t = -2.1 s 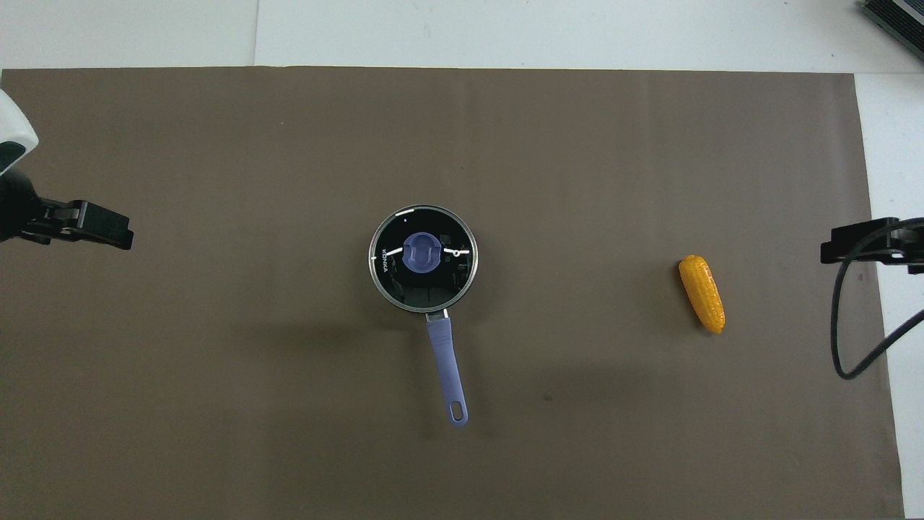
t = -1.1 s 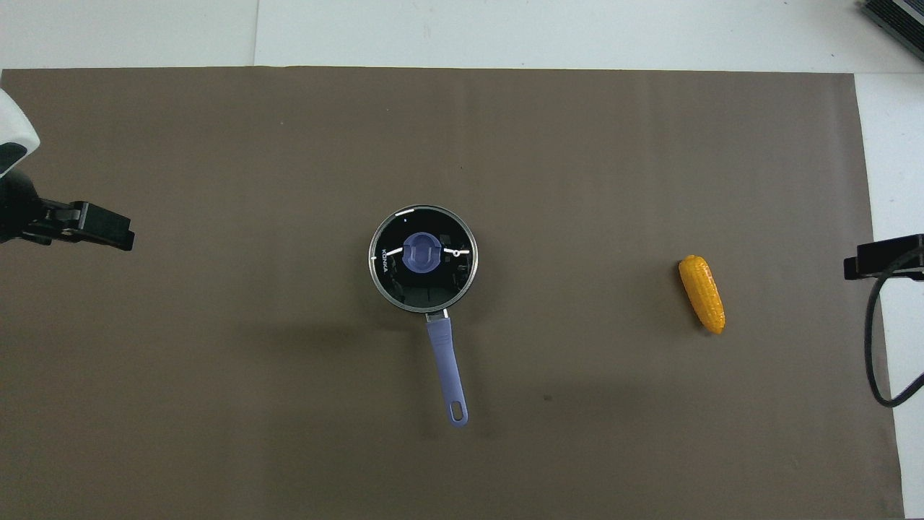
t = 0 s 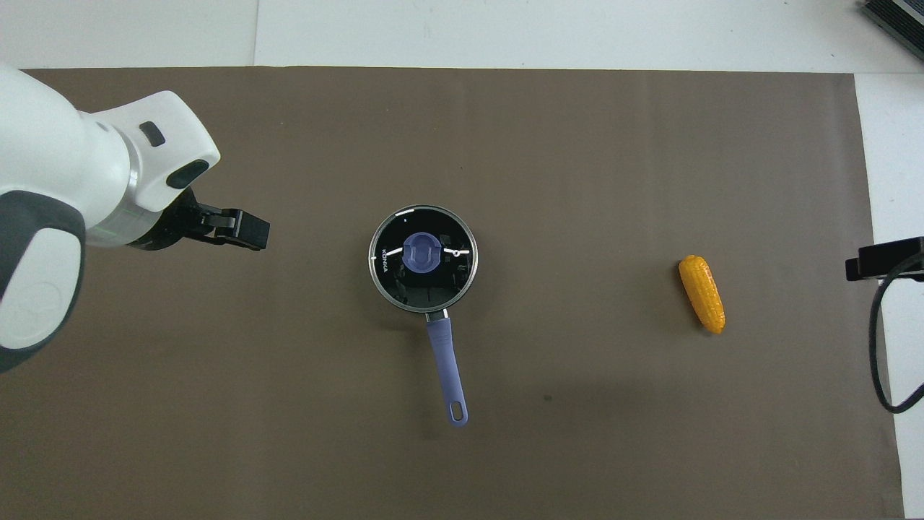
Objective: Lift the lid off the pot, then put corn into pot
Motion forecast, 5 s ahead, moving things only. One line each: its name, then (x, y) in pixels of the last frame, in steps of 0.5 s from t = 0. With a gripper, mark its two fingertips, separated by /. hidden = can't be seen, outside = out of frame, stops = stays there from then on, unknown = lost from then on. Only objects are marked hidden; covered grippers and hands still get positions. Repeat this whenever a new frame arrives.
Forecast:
glass lid with blue knob: (423, 259) (423, 259) (423, 259) (423, 259) (423, 259) (423, 259) (422, 259) (393, 237) (311, 224) (220, 220) (182, 247)
robot's left gripper: (252, 237)/(177, 228) (347, 233)/(279, 227) (435, 251)/(375, 248) (450, 250)/(392, 250) (448, 248)/(390, 250) (442, 252)/(390, 254) (436, 252)/(401, 255) (408, 230)/(370, 235) (326, 215)/(285, 218) (224, 209)/(183, 211) (164, 250)/(125, 250)
robot's right gripper: outside/(855, 270) outside/(855, 270) outside/(856, 270) outside/(857, 270) outside/(857, 270) outside/(857, 270) outside/(857, 270) outside/(857, 270) outside/(854, 270) (856, 248)/(784, 255) (760, 230)/(708, 248)

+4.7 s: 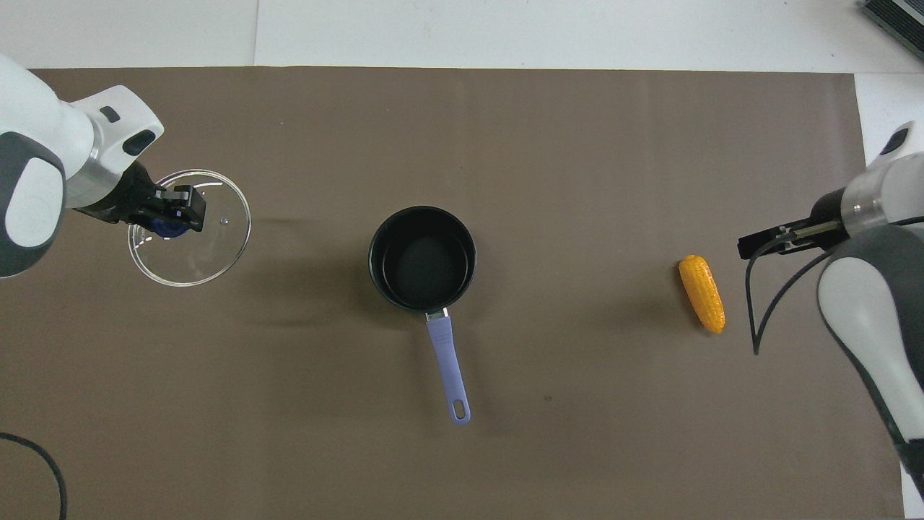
glass lid with blue knob: (189, 228) (177, 261) (174, 283) stops
yellow corn cob: (702, 293) (702, 293) (702, 293) (702, 293) (701, 280) (674, 255) (590, 251) (482, 250) hidden hidden hidden
robot's left gripper: (192, 223)/(152, 224) (161, 265)/(124, 265) (182, 285)/(149, 286) (185, 272)/(131, 274) (167, 249)/(108, 249) (143, 242)/(74, 242) (115, 257)/(40, 257) (107, 266)/(29, 266) (93, 265)/(15, 267) stops
robot's right gripper: (802, 235)/(740, 248) (741, 244)/(693, 262) (724, 266)/(679, 284) (711, 273)/(681, 286) (705, 271)/(687, 277) (686, 233)/(665, 238) (591, 245)/(567, 249) (500, 245)/(476, 244) (436, 241)/(414, 239) stops

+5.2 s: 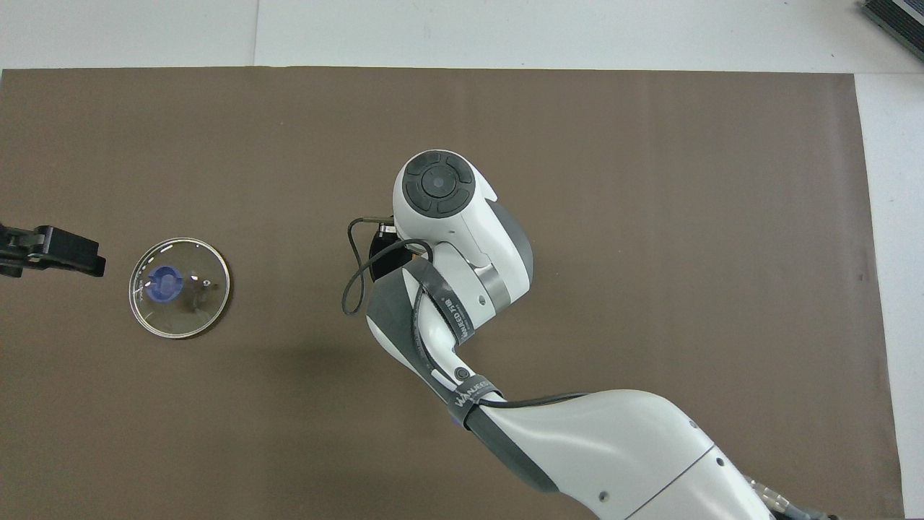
robot's right gripper: (438, 247)/(410, 243) (456, 240)/(402, 233) (581, 192)/(517, 183) (684, 184)/(609, 168) (826, 214)/(738, 196) outside/(854, 240) outside/(841, 265) outside/(836, 266) outside/(839, 260) outside/(851, 255) outside/(850, 257)

